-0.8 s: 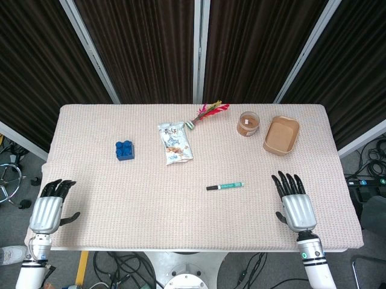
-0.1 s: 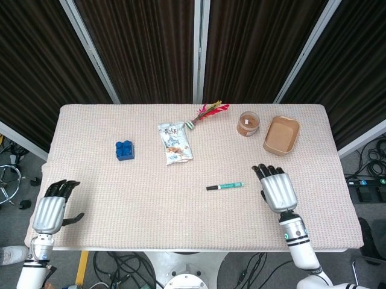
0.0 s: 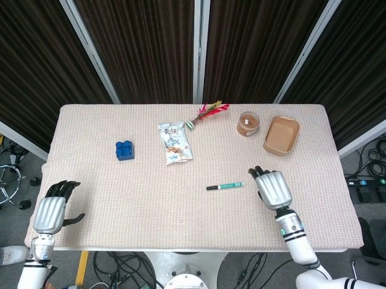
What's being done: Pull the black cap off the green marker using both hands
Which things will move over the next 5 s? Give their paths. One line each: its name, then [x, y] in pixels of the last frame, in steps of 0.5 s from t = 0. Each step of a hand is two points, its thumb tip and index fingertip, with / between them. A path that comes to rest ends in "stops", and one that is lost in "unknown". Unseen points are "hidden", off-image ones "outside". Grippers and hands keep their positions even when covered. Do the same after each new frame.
green marker: [229, 186] [229, 186] [229, 186] [229, 186] [228, 186] [228, 186] [226, 184] [220, 176] [201, 168] [192, 167] [191, 166]
black marker cap: [212, 188] [212, 188] [212, 188] [212, 188] [212, 188] [211, 187] [210, 186] [202, 179] [183, 171] [174, 169] [174, 167]
left robot hand: [84, 214]/[80, 184] [90, 214]/[87, 184] [92, 214]/[89, 183] [92, 214]/[89, 183] [91, 214]/[89, 183] [90, 214]/[88, 184] [90, 213]/[89, 182] [97, 203]/[96, 173] [124, 182]/[122, 156] [152, 178]/[151, 160] [161, 175]/[160, 158]
right robot hand: [259, 191]/[249, 171] [248, 188]/[240, 171] [239, 188]/[232, 173] [239, 188]/[232, 175] [236, 188]/[230, 176] [235, 188]/[230, 176] [234, 186]/[228, 174] [227, 178]/[222, 166] [207, 171]/[203, 158] [198, 170]/[195, 158] [197, 168]/[194, 156]

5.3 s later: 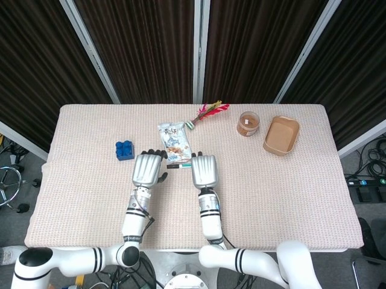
green marker: [191, 165] [187, 166] [186, 166] [187, 166] [187, 166] [187, 167] [188, 167] [195, 167] [221, 170] [233, 187] [233, 187]
black marker cap: [173, 166] [169, 167] [169, 167] [169, 167] [169, 167] [169, 168] [168, 167] [159, 166] [128, 178] [131, 190] [131, 190]
left robot hand: [166, 174]/[166, 157] [164, 173]/[163, 158] [163, 170]/[162, 161] [163, 169]/[162, 163] [165, 168]/[163, 164] [165, 169]/[164, 164] [163, 168]/[162, 164] [155, 168]/[153, 165] [124, 181]/[122, 178] [130, 197]/[125, 171] [90, 212]/[85, 182]
right robot hand: [197, 167]/[194, 155] [193, 169]/[189, 156] [192, 169]/[189, 157] [192, 168]/[189, 157] [192, 168]/[189, 157] [192, 169]/[189, 157] [194, 169]/[190, 157] [201, 169]/[198, 156] [230, 173]/[226, 160] [239, 184]/[234, 163] [273, 204]/[268, 167]

